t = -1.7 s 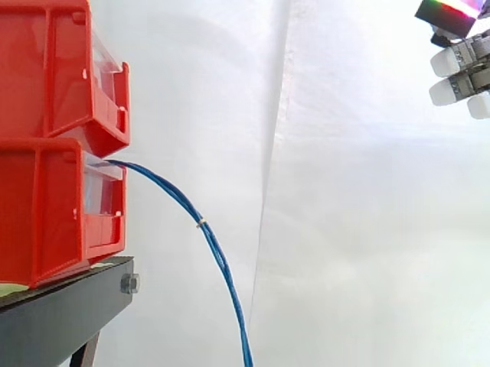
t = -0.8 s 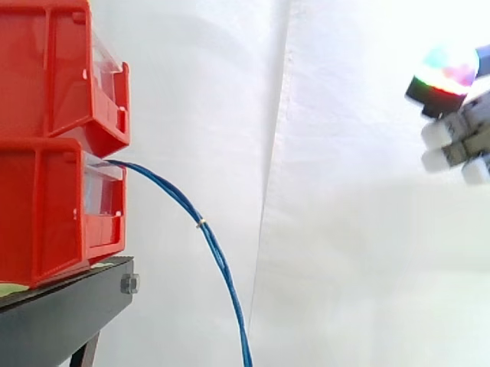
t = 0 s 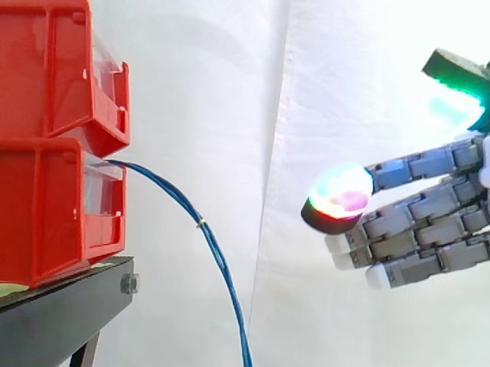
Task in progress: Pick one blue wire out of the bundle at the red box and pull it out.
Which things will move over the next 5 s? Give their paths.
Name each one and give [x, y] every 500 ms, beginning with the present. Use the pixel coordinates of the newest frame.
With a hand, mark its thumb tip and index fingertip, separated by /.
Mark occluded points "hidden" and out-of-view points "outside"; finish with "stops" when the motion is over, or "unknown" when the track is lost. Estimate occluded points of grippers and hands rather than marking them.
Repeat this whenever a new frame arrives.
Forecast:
blue wire: [208, 231] [208, 231] [208, 231] [208, 231] [216, 226] [220, 223] [223, 221] stops
blue wire: [210, 230] [210, 230] [210, 230] [210, 230] [217, 226] [220, 223] [223, 221] stops
blue wire: [207, 232] [207, 232] [207, 232] [207, 232] [213, 228] [217, 225] [220, 222] stops
five-fingered robot hand: [444, 103]/[335, 193] [395, 145]/[302, 234] [336, 181]/[251, 265] [272, 213]/[188, 289] [253, 184]/[183, 252] [242, 187]/[181, 238] [232, 195]/[180, 230] [228, 189]/[177, 221] [228, 187]/[176, 220] [229, 185]/[175, 222] [230, 192]/[177, 220]

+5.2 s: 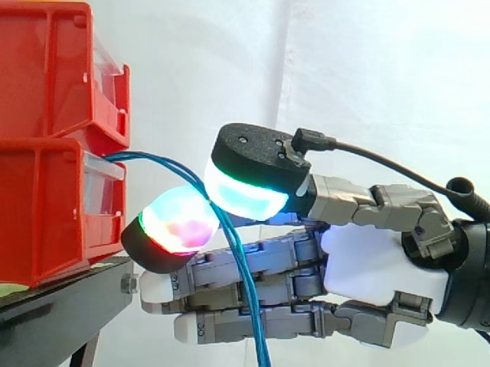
blue wire: [224, 216] [228, 213] [258, 196] [303, 155] [313, 174] [312, 180] [312, 186] [311, 186] [311, 190] [307, 191] [311, 193]
blue wire: [224, 216] [229, 213] [258, 197] [302, 157] [312, 175] [310, 180] [310, 187] [309, 187] [309, 190] [306, 192] [310, 194]
blue wire: [222, 217] [227, 215] [256, 197] [301, 157] [311, 176] [309, 181] [308, 188] [308, 187] [307, 191] [305, 193] [309, 195]
five-fingered robot hand: [231, 191]/[177, 219] [246, 200]/[189, 229] [270, 174]/[220, 206] [325, 144]/[279, 174] [341, 168]/[299, 200] [336, 171]/[296, 204] [340, 180]/[300, 215] [341, 180]/[301, 214] [337, 183]/[300, 215] [337, 189]/[298, 216] [342, 190]/[298, 216]

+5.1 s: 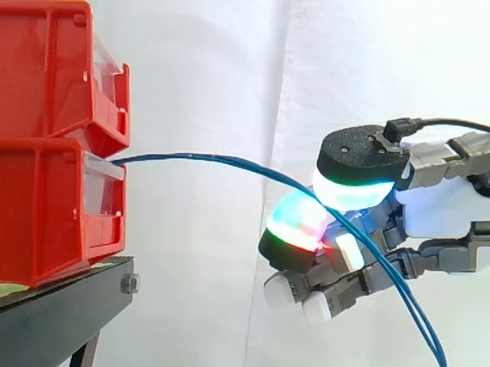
blue wire: [312, 193] [323, 200] [329, 201] [328, 197] [323, 193] [321, 189] [320, 186] [321, 187] [320, 187] [321, 182] [322, 179]
blue wire: [311, 194] [321, 200] [328, 202] [326, 198] [318, 192] [318, 188] [318, 186] [319, 187] [318, 187] [320, 182] [317, 180]
blue wire: [309, 195] [314, 197] [315, 195] [322, 197] [317, 193] [317, 189] [316, 187] [317, 188] [316, 187] [317, 183] [324, 186]
five-fingered robot hand: [343, 190]/[299, 216] [340, 185]/[296, 215] [338, 180]/[294, 214] [326, 176]/[296, 215] [340, 176]/[294, 214] [334, 164]/[299, 209] [330, 156]/[300, 205] [329, 165]/[292, 203] [327, 164]/[292, 203] [322, 159]/[294, 197] [334, 175]/[289, 197]

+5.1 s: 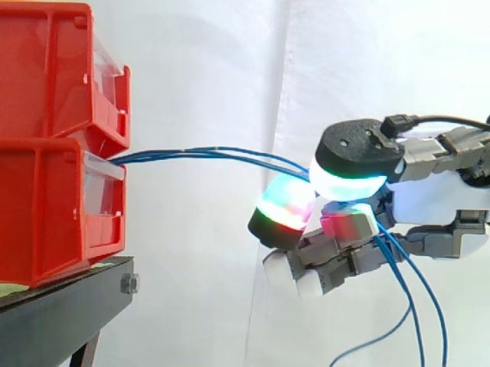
blue wire: [322, 179] [322, 177] [322, 180] [316, 183] [324, 177] [318, 180] [329, 173] [340, 165] [347, 158] [349, 154] [352, 150]
blue wire: [316, 180] [319, 178] [320, 181] [314, 182] [322, 177] [315, 180] [327, 173] [338, 166] [345, 160] [345, 155] [345, 151]
blue wire: [325, 187] [316, 178] [317, 182] [311, 180] [315, 175] [311, 177] [321, 170] [331, 163] [337, 157] [339, 152] [340, 149]
five-fingered robot hand: [338, 179]/[287, 197] [324, 147]/[289, 190] [329, 165]/[286, 193] [338, 174]/[286, 192] [326, 153]/[292, 187] [336, 177]/[285, 191] [333, 162]/[288, 181] [331, 147]/[291, 171] [330, 136]/[293, 162] [331, 132]/[294, 155] [332, 127]/[294, 150]

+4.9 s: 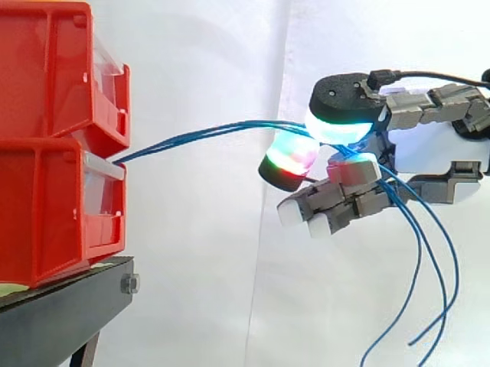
blue wire: [351, 151] [353, 149] [354, 146] [354, 146] [352, 148] [354, 144] [357, 138] stops
blue wire: [345, 151] [346, 150] [346, 148] [345, 147] [343, 147] [345, 142] [348, 136] [351, 135] [352, 138] [354, 137] [356, 136]
blue wire: [340, 149] [341, 148] [342, 146] [341, 145] [338, 145] [340, 140] [342, 134] [345, 131] [347, 136] [294, 171] [227, 215]
five-fingered robot hand: [332, 128]/[294, 150] [332, 123]/[295, 149] [332, 118]/[297, 148] [333, 117]/[298, 147] [335, 121]/[298, 147] [336, 116]/[298, 143] [336, 109]/[299, 137] [344, 107]/[306, 137] [353, 109]/[304, 137] [352, 108]/[306, 137] [347, 106]/[309, 136]

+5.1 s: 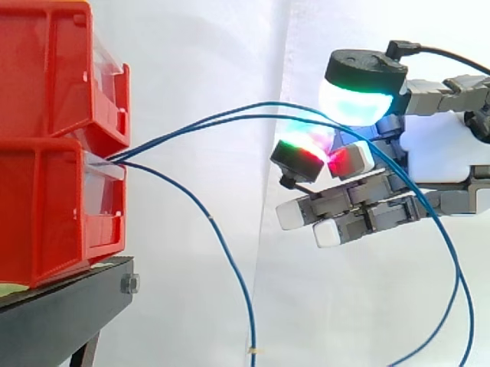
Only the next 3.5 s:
blue wire: [360, 137] [356, 144] [356, 144] [361, 134] [364, 127] stops
blue wire: [356, 135] [354, 140] [328, 157] [267, 193] [218, 222] stops
blue wire: [214, 223] [210, 227] [206, 229] [203, 232] [200, 233] stops
five-fingered robot hand: [346, 106]/[310, 136] [348, 116]/[313, 144] [355, 122]/[321, 147] [369, 120]/[335, 143] [380, 119]/[347, 140] stops

